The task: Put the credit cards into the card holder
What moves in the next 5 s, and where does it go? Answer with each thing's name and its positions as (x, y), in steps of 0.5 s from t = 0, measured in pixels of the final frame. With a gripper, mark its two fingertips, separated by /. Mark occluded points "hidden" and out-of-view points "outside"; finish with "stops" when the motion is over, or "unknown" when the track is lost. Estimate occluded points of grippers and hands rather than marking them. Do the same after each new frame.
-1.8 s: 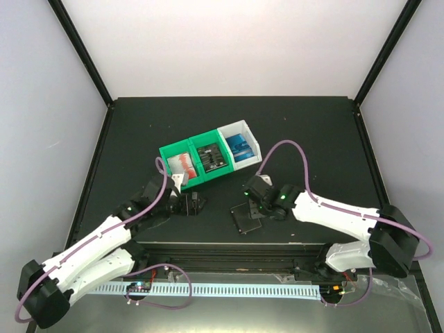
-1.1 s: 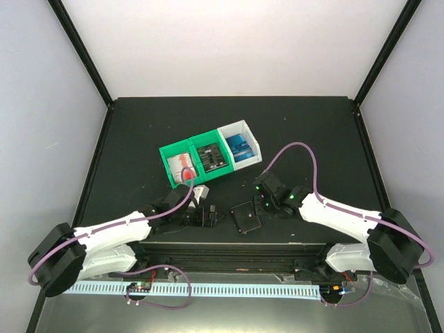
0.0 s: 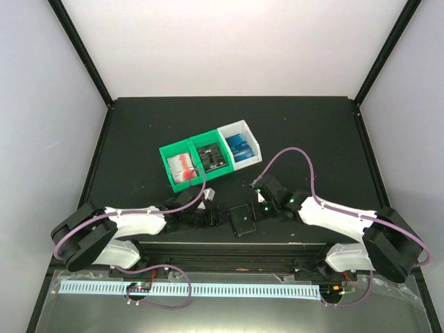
black card holder: (242, 220) (239, 222) (238, 224) (238, 224) (238, 225) stops
right gripper: (255, 221)/(252, 211) (253, 223)/(249, 212) (248, 229)/(245, 220) (247, 230)/(244, 221) (245, 231)/(242, 222) (241, 233)/(238, 225) (237, 234)/(234, 226) (235, 234)/(232, 226) (238, 236)/(236, 228) (243, 232)/(240, 224) (242, 235)/(240, 227)

